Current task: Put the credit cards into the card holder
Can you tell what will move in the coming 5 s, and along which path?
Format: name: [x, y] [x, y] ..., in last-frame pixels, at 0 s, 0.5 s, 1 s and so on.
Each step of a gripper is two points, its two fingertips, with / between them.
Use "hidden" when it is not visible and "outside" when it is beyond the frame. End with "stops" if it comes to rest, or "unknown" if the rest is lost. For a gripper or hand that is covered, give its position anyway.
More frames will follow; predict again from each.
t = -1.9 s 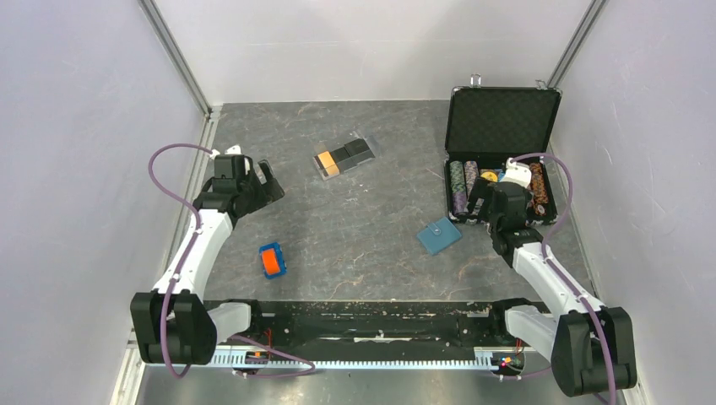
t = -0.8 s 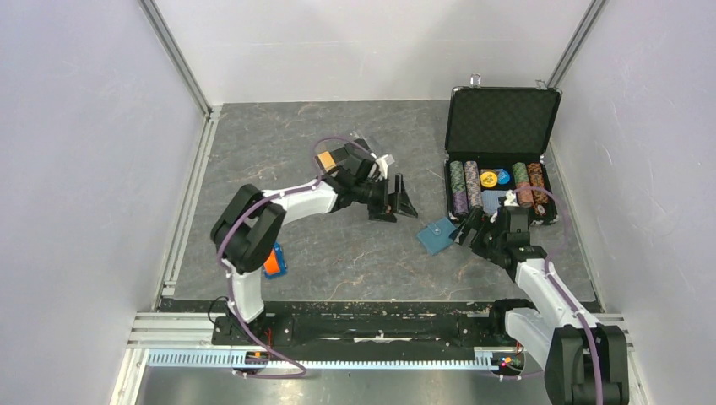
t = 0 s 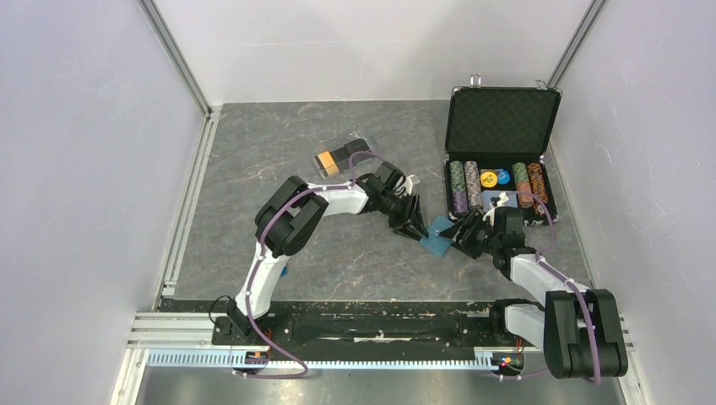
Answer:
blue card holder wallet: [439, 236] [428, 229] [418, 222] [407, 225] [406, 224] [404, 225] [402, 226] stops
robot's left gripper: [420, 239]/[428, 237] [410, 239]/[425, 235] [382, 222]/[402, 223] [388, 220]/[407, 222] [388, 229]/[401, 231] [385, 225]/[403, 227] [392, 219]/[406, 220] [391, 225]/[401, 226] [393, 226]/[397, 226] [366, 234]/[373, 234] [363, 236]/[379, 234]
robot's right gripper: [440, 234]/[449, 242] [442, 236]/[442, 236] [431, 219]/[431, 219] [412, 224]/[412, 224] [411, 223]/[411, 223] stops

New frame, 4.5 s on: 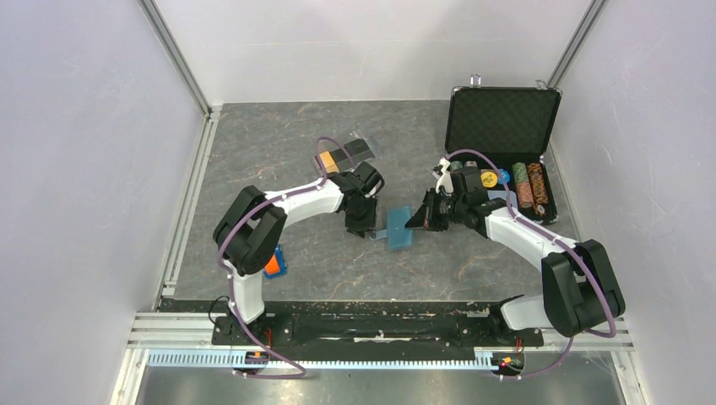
blue card holder wallet: [399, 227] [397, 225] [396, 223] [392, 222] [384, 203] [382, 202] [383, 208] [383, 212] [375, 211] [360, 217] [366, 223]
robot's left gripper: [365, 235]/[374, 235] [365, 236]/[380, 234] [376, 232]/[382, 230] [373, 219]/[373, 219] [363, 187]/[363, 187] [353, 191]/[353, 191] [358, 193]/[358, 193] [367, 195]/[367, 195] [366, 197]/[366, 197] [366, 203]/[366, 203] [367, 207]/[367, 207]
robot's right gripper: [407, 226]/[407, 226] [406, 224]/[406, 224] [403, 222]/[403, 222] [403, 219]/[408, 222] [408, 191]/[426, 192] [390, 170]/[400, 160] [376, 170]/[380, 157] [369, 189]/[363, 181] [371, 194]/[367, 183] [373, 203]/[378, 188] [376, 205]/[380, 188]

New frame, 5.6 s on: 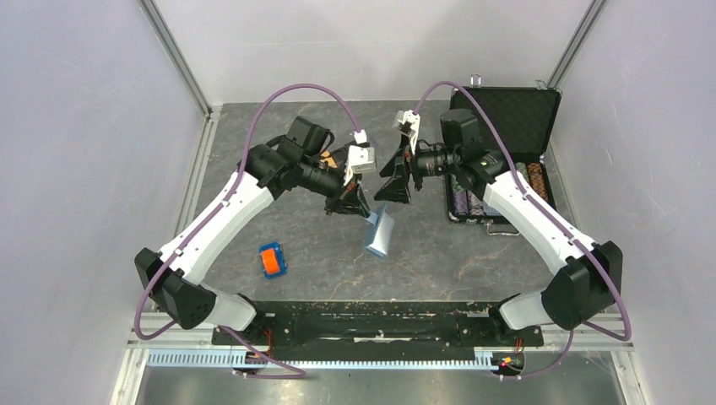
blue card holder wallet: [379, 232] [378, 235] [379, 233] [386, 223] [392, 209] [400, 192] [402, 193] [405, 195] [405, 195] [402, 196] [398, 195]
robot's left gripper: [370, 213]/[370, 213] [370, 213]/[370, 213] [373, 195]/[373, 195] [378, 180]/[380, 189] [349, 160]/[369, 186] [358, 189]/[378, 192] [374, 203]/[388, 202] [383, 202]/[396, 200] [391, 193]/[401, 189] [394, 180]/[403, 175] [386, 180]/[396, 180]
robot's right gripper: [375, 195]/[380, 175] [379, 217]/[378, 198] [383, 224]/[383, 209] [379, 209]/[379, 209] [386, 186]/[386, 186] [400, 173]/[400, 173] stops

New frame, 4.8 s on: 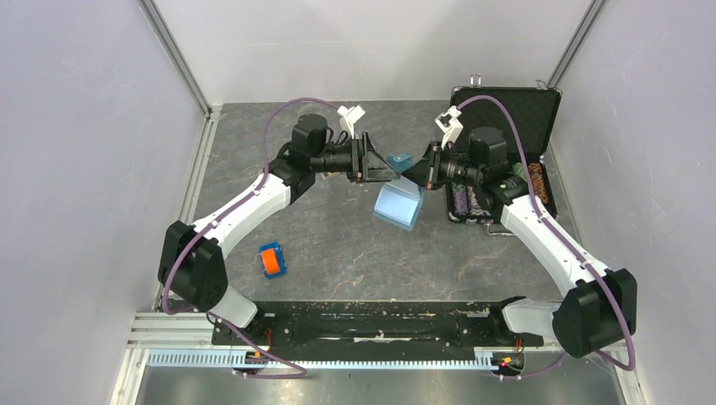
blue card holder wallet: [399, 196] [395, 192] [394, 189] [394, 197] [385, 217] [384, 227] [381, 226] [384, 229] [393, 236] [399, 241] [401, 243]
robot's left gripper: [392, 177]/[399, 175] [378, 181]/[390, 183] [387, 177]/[393, 178] [392, 183]/[392, 183] [381, 206]/[381, 206] [383, 216]/[383, 216] [377, 216]/[384, 217] [346, 210]/[362, 212] [355, 220]/[371, 223] [386, 231]/[396, 232] [403, 242]/[410, 243]
robot's right gripper: [400, 176]/[400, 176] [395, 172]/[395, 172] [394, 171]/[394, 171] [394, 176]/[401, 174] [396, 196]/[408, 188] [385, 221]/[396, 208] [390, 219]/[390, 219] [394, 226]/[394, 226] [405, 233]/[405, 233] [406, 242]/[415, 247] [409, 241]/[428, 247]

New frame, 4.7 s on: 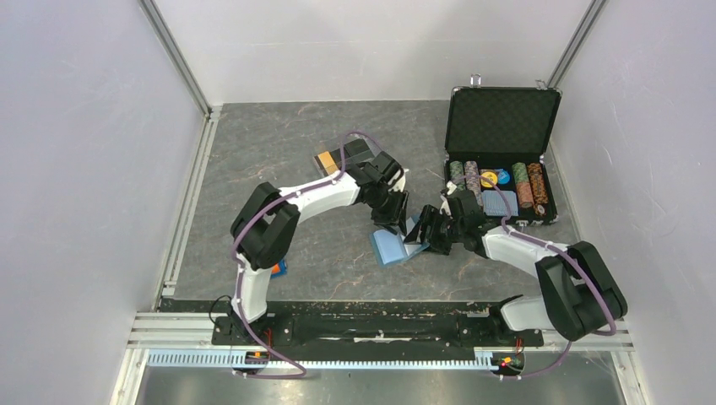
clear tray of cards: [345, 157] [345, 157] [345, 157] [345, 157] [345, 157] [345, 157] [345, 157] [345, 157] [345, 157] [350, 170] [347, 202]
black credit card: [357, 148] [357, 148] [357, 148] [357, 148] [357, 148] [357, 148] [357, 148] [357, 148] [357, 148] [364, 162] [365, 197]
robot's left gripper: [398, 233]/[406, 234] [408, 246]/[414, 247] [406, 249]/[411, 250] [396, 250]/[406, 253] [384, 249]/[388, 250] [377, 248]/[383, 251] [381, 206]/[394, 207] [318, 165]/[330, 156] [315, 172]/[323, 167] [323, 179]/[324, 178] [316, 205]/[316, 205]
robot's right gripper: [405, 240]/[420, 247] [413, 235]/[433, 239] [419, 232]/[419, 232] [419, 243]/[419, 243] [419, 244]/[419, 244] [418, 243]/[418, 243] [406, 212]/[415, 212] [397, 198]/[412, 199] [397, 200]/[411, 200] [397, 201]/[412, 201] [389, 204]/[408, 204]

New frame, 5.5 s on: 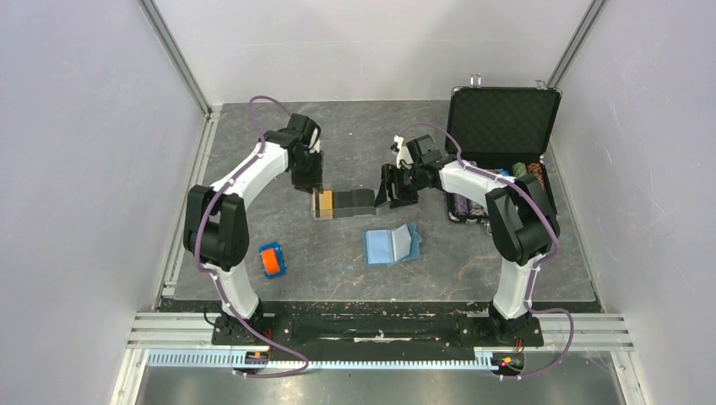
robot's left gripper: [314, 192]/[322, 191] [344, 204]/[354, 204] [358, 207]/[368, 207] [355, 209]/[365, 208] [355, 210]/[359, 210] [357, 210]/[362, 210] [358, 209]/[358, 209] [359, 208]/[361, 208] [366, 201]/[369, 201] [366, 199]/[370, 199] [372, 195]/[372, 195]
robot's right gripper: [376, 205]/[390, 206] [370, 207]/[380, 209] stops

